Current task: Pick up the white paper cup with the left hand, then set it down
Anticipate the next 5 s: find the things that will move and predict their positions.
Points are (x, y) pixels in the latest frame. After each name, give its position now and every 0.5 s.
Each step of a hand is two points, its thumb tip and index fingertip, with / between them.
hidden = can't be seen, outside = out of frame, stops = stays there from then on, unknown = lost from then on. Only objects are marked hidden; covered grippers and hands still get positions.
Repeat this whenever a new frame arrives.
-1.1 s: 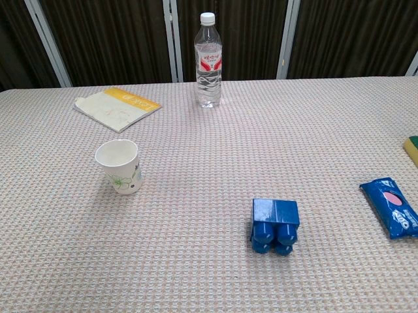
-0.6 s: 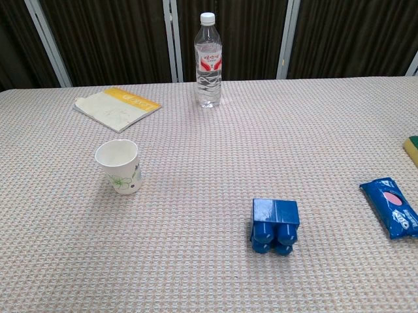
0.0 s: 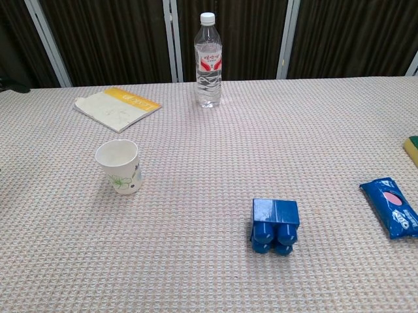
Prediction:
white paper cup: (120, 167) (120, 167) (120, 167) (130, 160) (128, 175) (109, 174) (109, 175) (108, 177) (131, 156) (125, 175) (117, 177)
left robot hand: (0, 170)/(29, 91) (96, 180)/(118, 131) (113, 176)/(127, 142) (124, 158)/(131, 137) (119, 177)/(127, 149) (98, 185)/(115, 139) (105, 187)/(125, 154) (114, 192)/(126, 167) (143, 161)/(140, 133) (133, 181)/(127, 148) (103, 181)/(101, 129)

